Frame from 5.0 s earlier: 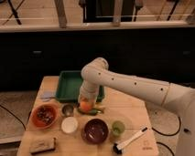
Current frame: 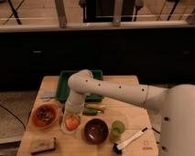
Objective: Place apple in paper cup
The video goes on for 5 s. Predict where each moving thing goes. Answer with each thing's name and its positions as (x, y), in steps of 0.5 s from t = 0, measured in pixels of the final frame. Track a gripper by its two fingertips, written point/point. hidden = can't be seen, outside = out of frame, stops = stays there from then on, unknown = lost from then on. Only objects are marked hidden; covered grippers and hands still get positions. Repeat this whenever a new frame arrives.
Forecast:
robot's right gripper: (73, 126)/(66, 125) (73, 126)/(67, 125) (73, 126)/(68, 125) (75, 126)/(66, 124) (81, 125)/(58, 121) (81, 125)/(57, 121) stops

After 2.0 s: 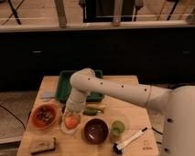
red-orange apple: (72, 121) (71, 124) (71, 125) stops

